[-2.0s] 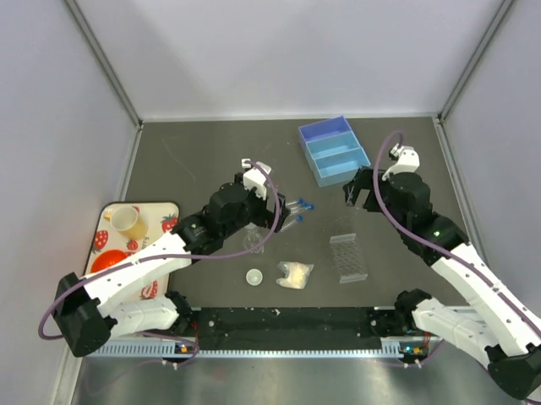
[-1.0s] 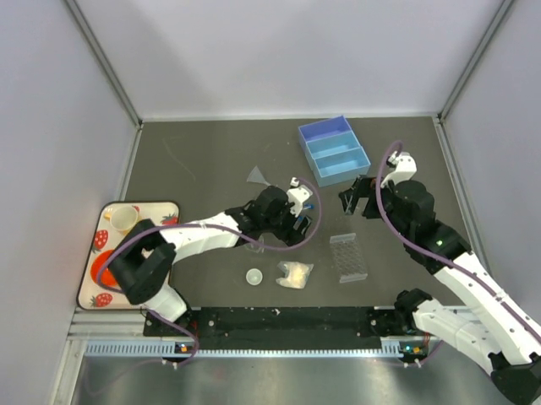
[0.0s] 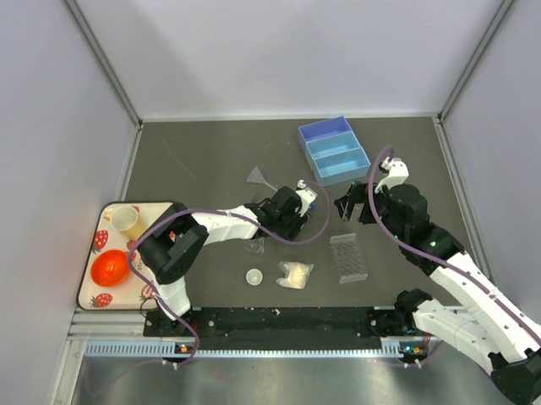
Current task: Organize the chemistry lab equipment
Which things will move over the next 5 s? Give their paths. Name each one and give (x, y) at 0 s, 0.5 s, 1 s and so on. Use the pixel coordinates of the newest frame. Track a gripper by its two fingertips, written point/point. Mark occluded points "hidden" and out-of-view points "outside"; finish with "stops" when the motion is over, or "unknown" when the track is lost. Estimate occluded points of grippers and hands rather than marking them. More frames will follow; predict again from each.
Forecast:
blue-capped test tube: hidden hidden (296, 224) (314, 236) (315, 250) (315, 250) (315, 250) (315, 249) (317, 247) (334, 225) (346, 225)
robot's left gripper: (284, 222)/(296, 233) (289, 227)/(291, 228) (293, 226)/(294, 227) (308, 242)/(308, 244) (308, 255)/(308, 257) (309, 254)/(308, 256) (309, 254)/(309, 256) (309, 253)/(308, 255) (312, 236)/(309, 260) (265, 201)/(286, 221) (241, 214)/(266, 226)
robot's right gripper: (336, 200)/(364, 198) (336, 201)/(364, 199) (345, 207)/(374, 204) (328, 237)/(345, 223) (327, 247)/(331, 233) (320, 250)/(322, 238) (319, 245)/(320, 239) (318, 244)/(319, 241) (319, 240)/(319, 239) (340, 215)/(341, 215) (351, 219)/(352, 219)

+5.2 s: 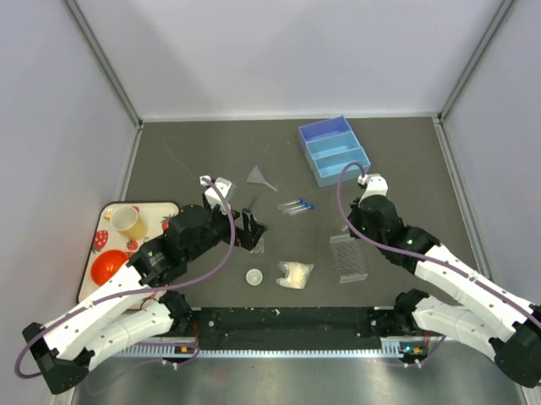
blue-capped test tube: (349, 225) (344, 229) hidden hidden hidden hidden hidden hidden (339, 240) stops
robot's left gripper: (240, 214)/(266, 225) (240, 214)/(266, 226) (241, 215)/(267, 226) (242, 216)/(267, 227) (242, 216)/(267, 227) (242, 216)/(268, 227) (245, 217)/(271, 229) (269, 212)/(293, 224) (293, 214)/(310, 224) (292, 212)/(308, 219) (293, 208)/(309, 215)
robot's right gripper: (349, 219)/(350, 219) (341, 225)/(341, 225) (341, 228)/(342, 227) (341, 232)/(342, 232) (340, 236)/(341, 236) (339, 235)/(340, 235) (335, 236)/(346, 233) (339, 223)/(354, 219) (347, 225)/(363, 221) stops

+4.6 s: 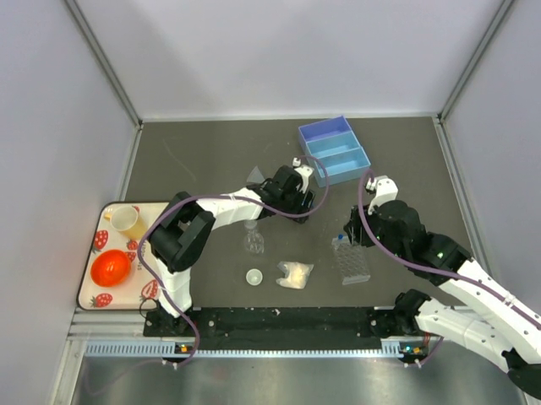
blue-capped test tube: hidden hidden hidden hidden hidden (303, 210) (301, 212) (305, 219) (309, 226) (311, 241) (306, 257)
robot's left gripper: (292, 210)/(308, 217) (294, 207)/(310, 215) (295, 208)/(310, 215) (296, 207)/(310, 214) (295, 208)/(310, 215) (299, 211)/(307, 215) (297, 215)/(302, 217) (293, 218)/(295, 219) (296, 234)/(298, 235) (304, 250)/(305, 252) (297, 266)/(297, 268)
robot's right gripper: (346, 226)/(362, 222) (345, 227)/(361, 222) (345, 227)/(361, 222) (345, 227)/(361, 222) (345, 227)/(360, 223) (344, 227)/(360, 223) (344, 228)/(359, 223) (343, 229)/(358, 224) (341, 232)/(356, 227) (323, 255)/(331, 245) (318, 260)/(322, 249)

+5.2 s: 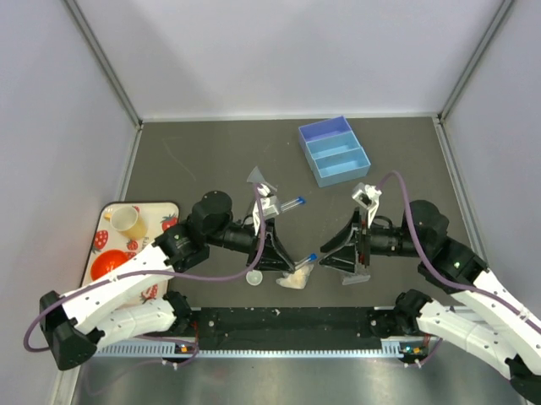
blue-capped test tube: (304, 262) (302, 262) (302, 261) (301, 261) (302, 259) (307, 249) (316, 239) hidden hidden hidden hidden
robot's left gripper: (295, 267)/(295, 269) (294, 268)/(294, 270) (294, 267)/(294, 269) (293, 266)/(293, 268) (293, 266)/(293, 268) (293, 249)/(294, 274) (267, 221)/(285, 243) (262, 226)/(282, 245) stops
robot's right gripper: (317, 259)/(320, 248) (305, 263)/(306, 253) (303, 259)/(304, 253) (306, 259)/(307, 252) (306, 256)/(307, 254) (307, 251)/(307, 251) (339, 224)/(340, 224) (353, 232)/(353, 232) (350, 240)/(351, 240) (346, 241)/(347, 241) (345, 240)/(346, 240)

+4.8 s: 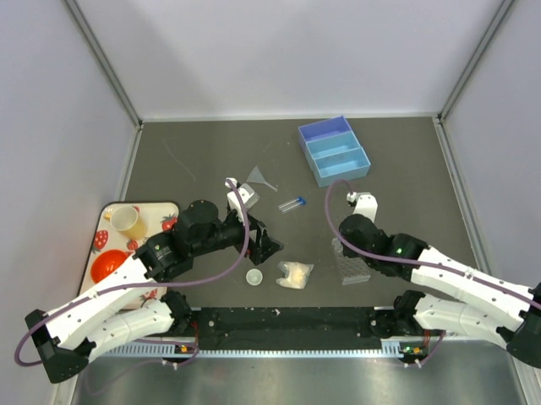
robot's left gripper: (263, 225)/(282, 245) (263, 225)/(282, 245) (263, 225)/(282, 245) (264, 225)/(283, 245) (267, 223)/(288, 242) (282, 208)/(305, 223) (286, 198)/(305, 210) (288, 207)/(305, 219) (289, 205)/(306, 217) (287, 206)/(303, 217) (291, 209)/(302, 216)
robot's right gripper: (345, 240)/(346, 240) (345, 240)/(346, 240) (344, 243)/(345, 243) (341, 243)/(346, 243) (339, 243)/(351, 241) (346, 228)/(359, 225) (349, 231)/(362, 228) stops

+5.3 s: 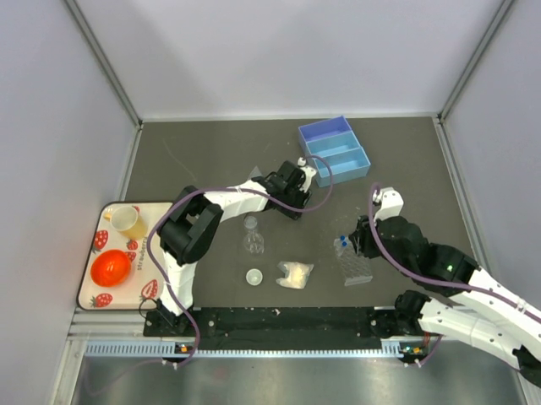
blue-capped test tube: hidden (298, 214) (309, 233) (311, 249) (308, 262) (307, 266) (307, 265) (307, 264) (306, 263) (327, 245) hidden
robot's left gripper: (292, 211)/(300, 216) (290, 213)/(292, 214) (301, 237)/(303, 239) (304, 260)/(304, 262) (299, 272)/(299, 274) (298, 274)/(298, 276) (299, 273)/(298, 275) (299, 273)/(298, 275) (301, 262)/(299, 282) (279, 227)/(295, 248) (266, 223)/(288, 240)
robot's right gripper: (351, 235)/(362, 232) (351, 237)/(362, 234) (347, 241)/(357, 238) (328, 260)/(336, 252) (317, 267)/(322, 256) (311, 264)/(314, 254) (311, 261)/(313, 255) (312, 258)/(313, 255) (312, 256)/(312, 254) (329, 237)/(331, 236) (350, 235)/(353, 234)

